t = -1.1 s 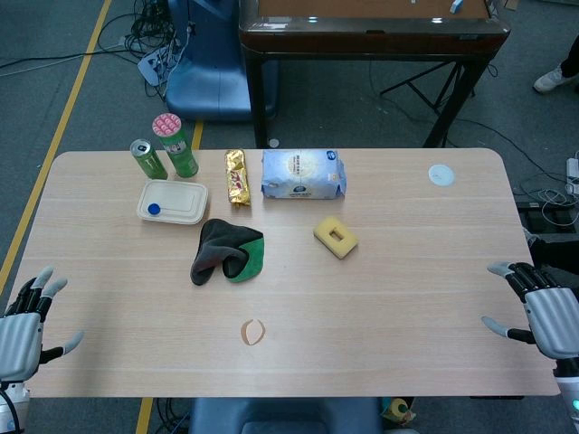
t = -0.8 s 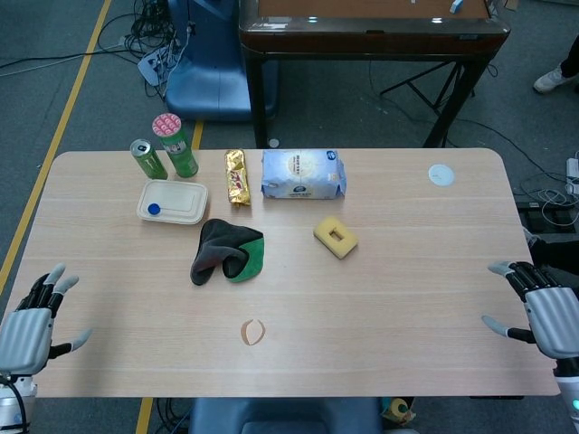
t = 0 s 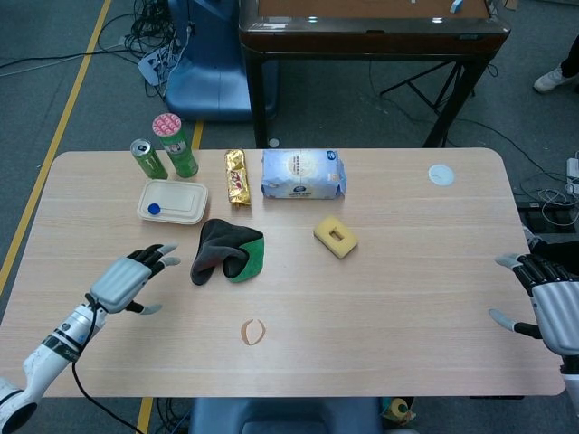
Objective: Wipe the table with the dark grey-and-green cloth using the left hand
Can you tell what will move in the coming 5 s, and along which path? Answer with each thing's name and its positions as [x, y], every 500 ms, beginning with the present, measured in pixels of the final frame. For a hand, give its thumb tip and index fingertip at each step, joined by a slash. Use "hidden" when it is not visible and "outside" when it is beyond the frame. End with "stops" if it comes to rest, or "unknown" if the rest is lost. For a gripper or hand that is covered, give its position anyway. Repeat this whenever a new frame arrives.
dark grey-and-green cloth: [228, 250] [228, 250] [227, 250] [219, 250] [203, 262] [198, 268] [196, 271] [185, 280] [176, 288] [192, 303] [219, 329]
left robot hand: [161, 307]/[180, 260] [188, 295]/[213, 255] [203, 288]/[233, 245] [191, 289]/[214, 256] [184, 293]/[201, 262] [191, 292]/[209, 259] [195, 293]/[211, 263] [190, 294]/[198, 278] [184, 290]/[189, 283] [196, 306]/[202, 299] [224, 334]/[231, 325]

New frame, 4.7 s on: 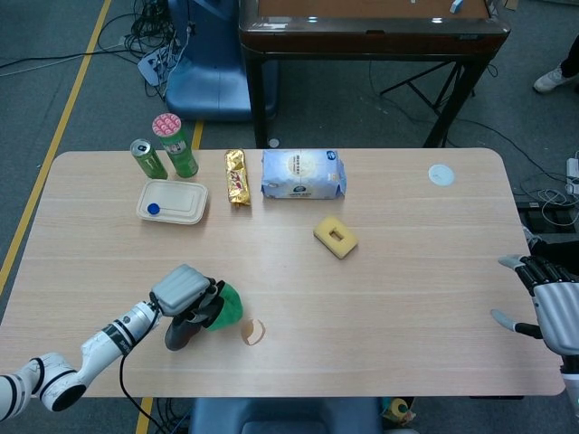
dark grey-and-green cloth: [203, 313] [231, 340] [224, 329] [237, 341] [230, 328] [224, 324] [227, 331] [216, 319] [205, 286] [203, 261] [203, 258]
left robot hand: [205, 317]/[212, 309] [236, 345]/[244, 335] [232, 340]/[241, 330] [248, 354]/[256, 343] [238, 341]/[246, 330] [230, 339]/[239, 328] [238, 349]/[246, 338] [224, 333]/[232, 322] [205, 296]/[214, 285] [200, 269]/[215, 249] [199, 265]/[219, 225]

